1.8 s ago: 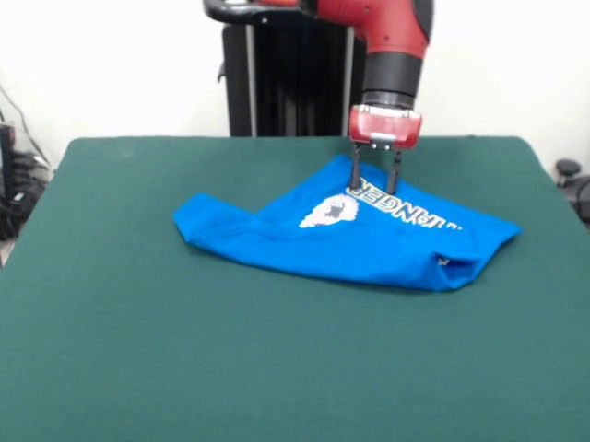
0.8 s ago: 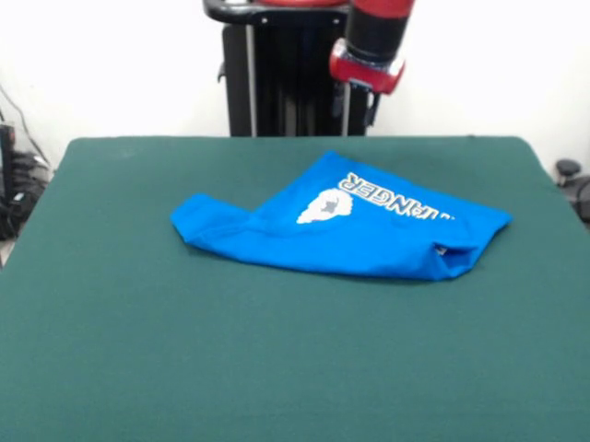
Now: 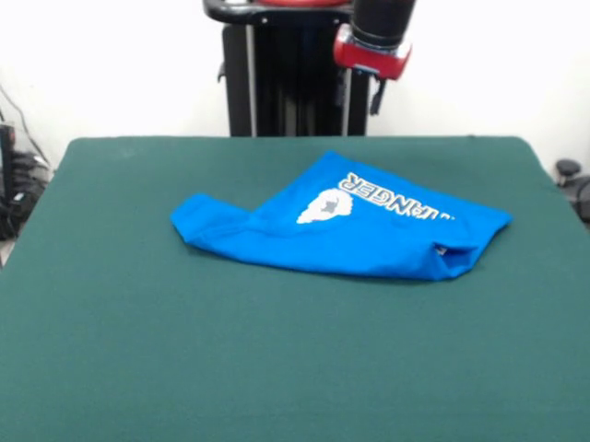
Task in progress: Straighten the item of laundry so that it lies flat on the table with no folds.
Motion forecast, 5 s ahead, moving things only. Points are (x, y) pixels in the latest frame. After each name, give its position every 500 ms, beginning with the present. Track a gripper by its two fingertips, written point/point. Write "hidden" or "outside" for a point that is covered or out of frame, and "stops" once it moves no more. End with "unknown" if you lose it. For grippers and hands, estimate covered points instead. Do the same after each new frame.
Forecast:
gripper: (368, 114)/(343, 106) (385, 121)/(359, 114) (396, 142)/(369, 136) (398, 165)/(372, 156) (383, 178)/(359, 168) (384, 181)/(363, 170) (390, 185)/(370, 175) (393, 185)/(374, 175) (404, 177)/(383, 169) (399, 176)/(380, 168) (396, 180)/(377, 172)

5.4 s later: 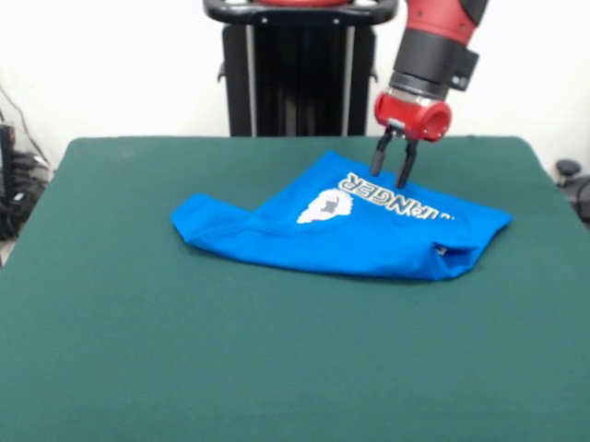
gripper: (392, 185)/(374, 175) (391, 192)/(373, 182) (389, 203)/(371, 193) (386, 214)/(369, 203) (386, 220)/(369, 209) (393, 217)/(376, 206) (399, 218)/(382, 207) (393, 231)/(376, 219) (395, 233)/(377, 221) (385, 227)/(385, 227) (399, 236)/(380, 226)

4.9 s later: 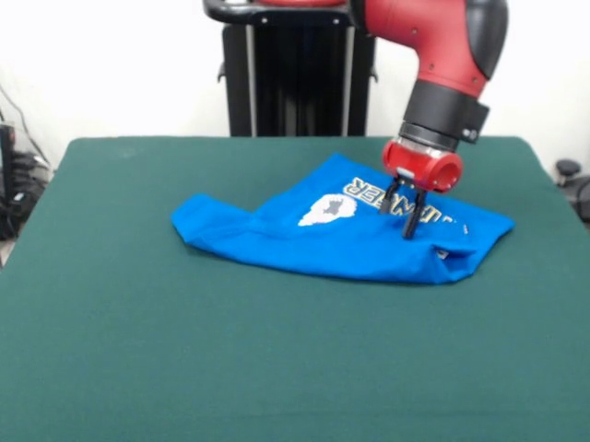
gripper: (399, 236)/(380, 226) (399, 235)/(381, 224) (407, 230)/(388, 219) (409, 228)/(390, 217) (408, 228)/(389, 218) (401, 222)/(401, 222) (394, 220)/(394, 220) (387, 216)/(387, 216) (385, 199)/(385, 199) (383, 185)/(383, 185) (384, 191)/(384, 191)

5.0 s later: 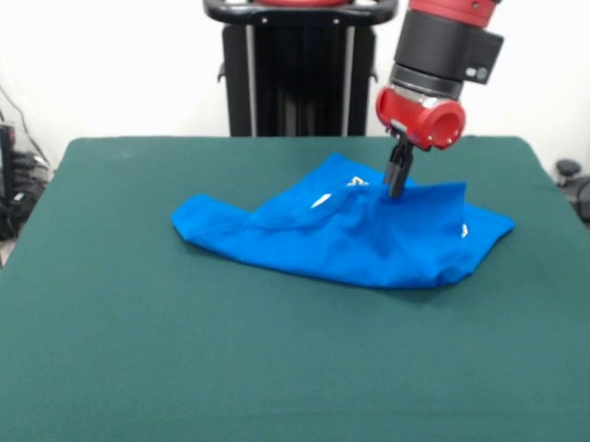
gripper: (384, 191)/(384, 191) (385, 208)/(385, 208) (382, 209)/(382, 209) (382, 211)/(382, 211) (393, 217)/(393, 217) (404, 219)/(404, 219) (393, 221)/(393, 221) (356, 222)/(356, 222) (353, 226)/(353, 226) (371, 233)/(371, 233) (377, 265)/(377, 265)

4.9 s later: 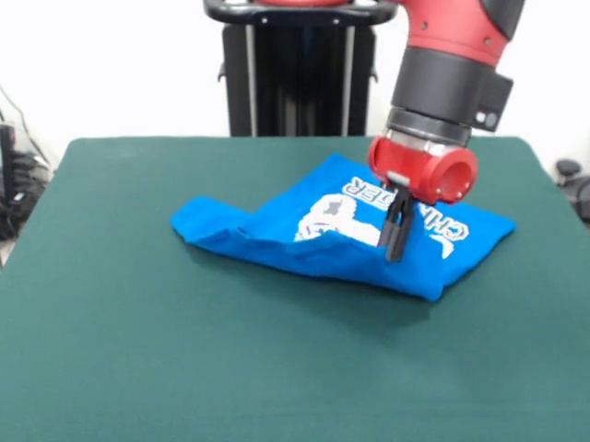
blue printed T-shirt: (353, 230) (346, 246) (345, 250) (346, 251) (345, 250) (344, 252) (342, 255) stops
gripper: (382, 256)/(382, 256) (360, 302)/(360, 302) (365, 340)/(365, 340) (376, 347)/(376, 347) (373, 347)/(373, 347) (368, 349)/(368, 349) (368, 350)/(368, 350) (381, 365)/(361, 341) (384, 366)/(363, 342) (380, 331)/(360, 310) (341, 287)/(318, 270)

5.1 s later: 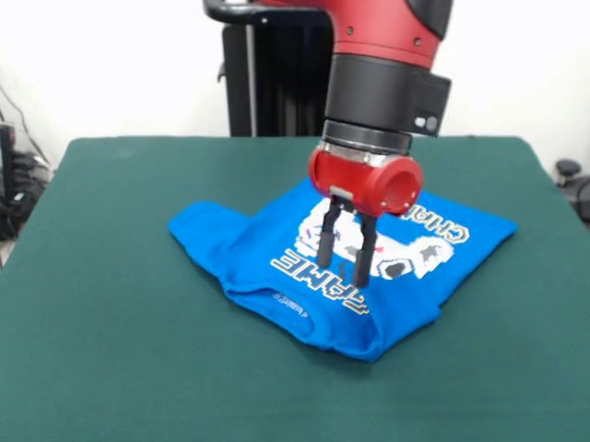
gripper: (350, 285)/(324, 269) (426, 290)/(389, 278) (476, 302)/(435, 295) (445, 300)/(408, 294) (455, 289)/(417, 284) (480, 271)/(440, 268) (476, 263)/(436, 261) (481, 260)/(441, 259) (469, 259)/(431, 257) (423, 261)/(388, 258) (421, 261)/(386, 258)

